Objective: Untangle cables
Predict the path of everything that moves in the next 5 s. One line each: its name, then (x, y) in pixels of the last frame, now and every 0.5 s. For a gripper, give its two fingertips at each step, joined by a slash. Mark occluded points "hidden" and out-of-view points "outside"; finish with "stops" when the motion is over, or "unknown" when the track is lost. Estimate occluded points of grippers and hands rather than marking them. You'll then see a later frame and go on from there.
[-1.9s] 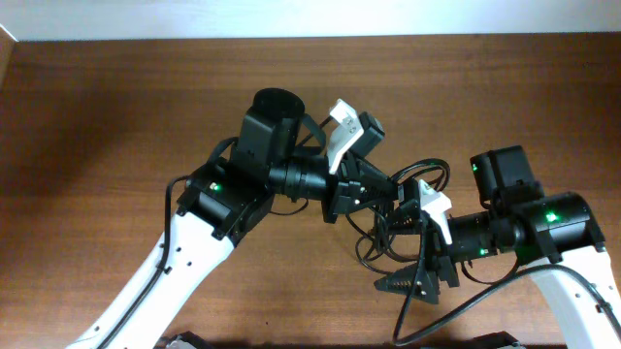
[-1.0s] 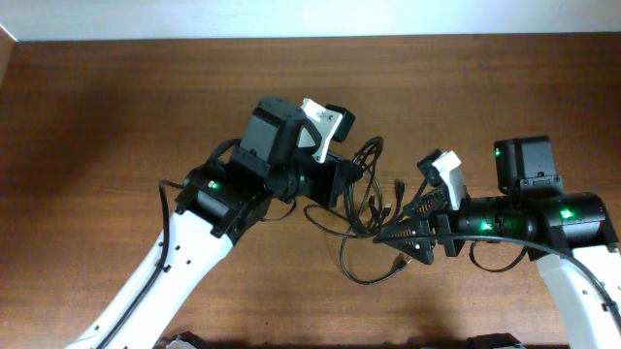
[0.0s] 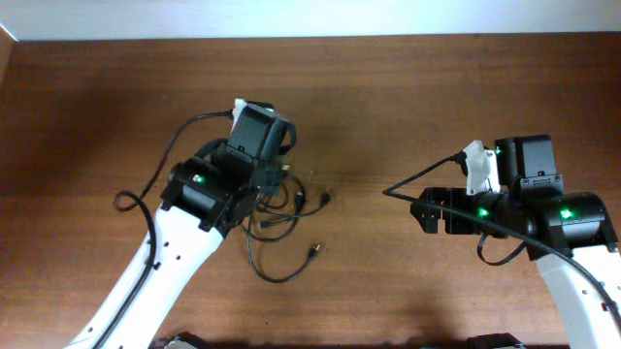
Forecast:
black cable with thick plugs: (277, 199) (275, 194) (275, 194) (280, 194) (291, 193) (302, 190) (304, 189) (304, 189) (307, 189) (309, 189) (316, 181)
black cable with gold plug: (277, 202) (281, 199) (281, 200) (278, 200) (279, 198) (285, 195) (286, 194) (286, 194) (286, 194) (285, 194) (299, 193)
black cable with small plug: (278, 235) (271, 233) (271, 233) (273, 232) (277, 230) (278, 230) (278, 230) (278, 230) (278, 230) (278, 230) (290, 227)
robot's left gripper: (253, 159)/(253, 159) (266, 170)/(316, 176) (216, 176)/(268, 175) (293, 189)/(337, 196) (280, 170)/(330, 181) (213, 177)/(266, 174) stops
robot's right gripper: (413, 209)/(459, 210) (413, 205)/(459, 206) (413, 205)/(459, 206) (410, 205)/(456, 207) (412, 204)/(458, 207) (412, 203)/(457, 205) (395, 191)/(435, 200) (356, 186)/(396, 191) (350, 194)/(387, 202) (346, 197)/(383, 204) (346, 203)/(346, 203)

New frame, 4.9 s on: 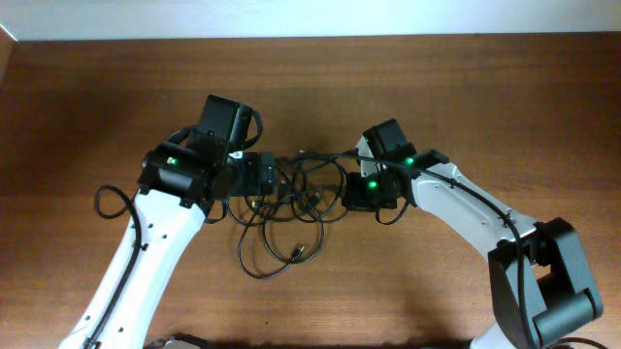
black cable with thick plugs: (301, 189) (375, 147) (442, 98) (509, 97) (593, 182) hidden (616, 165) (617, 170) stops
black cable with gold plug: (281, 196) (368, 181) (422, 173) (425, 174) (425, 174) (425, 174) (425, 174) (425, 174) (425, 174) (425, 174) (415, 173)
black cable with small plug: (278, 232) (335, 208) (369, 192) (369, 189) stops
robot's right gripper: (343, 202)/(344, 202) (425, 116)/(425, 116) (470, 75)/(471, 75) (562, 46)/(562, 46) outside outside outside outside (514, 102)/(559, 108) (442, 158)/(479, 154) (440, 188)/(448, 188)

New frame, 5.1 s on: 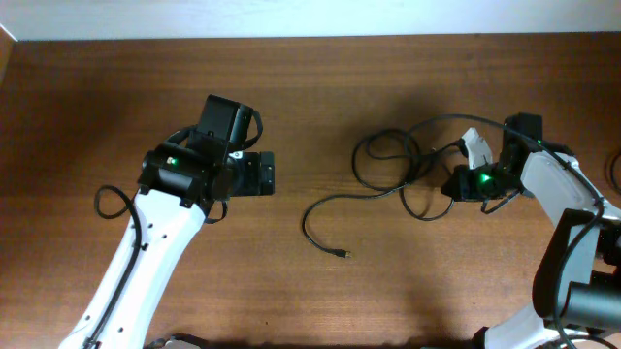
black cable with gold plug: (412, 173) (417, 124) (417, 73) (417, 31) (446, 48) (519, 73) (592, 97) (578, 100) stops
black cable with small plug: (366, 187) (369, 174) (375, 162) (384, 149) (397, 140) stops
robot's right gripper: (442, 190)/(442, 190) (448, 101)/(448, 101) (466, 17)/(466, 16) outside outside outside outside (598, 82)/outside (569, 59)/(610, 83) (429, 84)/(475, 84) (386, 146)/(411, 117)

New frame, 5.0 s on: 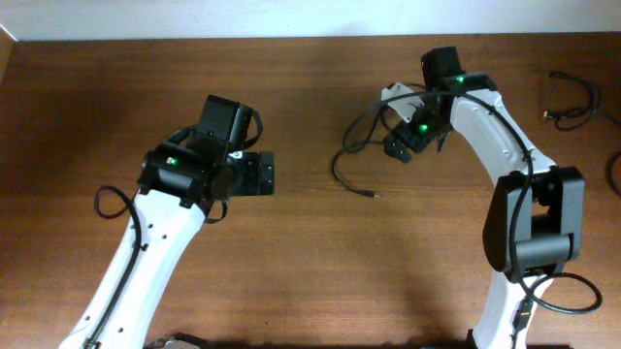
black cable with small plug: (395, 136) (395, 136) (393, 138) (479, 149) (566, 172) (572, 176) hidden hidden hidden hidden hidden
robot's left gripper: (212, 177)/(265, 174) (212, 177)/(265, 174) (212, 177)/(265, 174) (212, 177)/(265, 174) (212, 177)/(265, 174) (212, 177)/(265, 174) (212, 176)/(265, 174) (212, 176)/(265, 174) (213, 202)/(265, 202) (189, 198)/(240, 199) (170, 212)/(223, 212)
robot's right gripper: (387, 150)/(413, 121) (384, 158)/(402, 126) (393, 151)/(396, 147) (473, 152)/(473, 152) (563, 177)/(573, 185) (576, 115)/(601, 126) (418, 122)/(466, 119) stops

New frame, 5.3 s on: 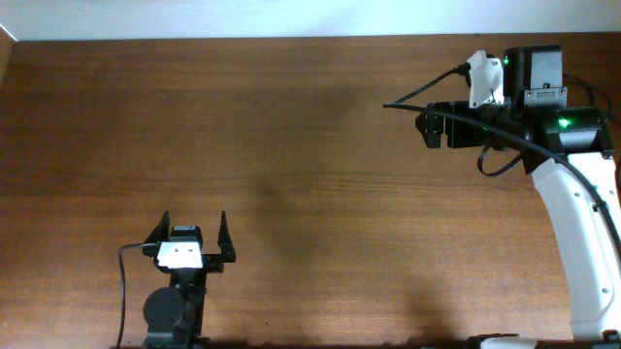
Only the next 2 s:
robot's right gripper: (418, 122)/(466, 119) (416, 118)/(463, 113) (421, 182)/(471, 164) (419, 221)/(467, 205) (425, 218)/(473, 207)

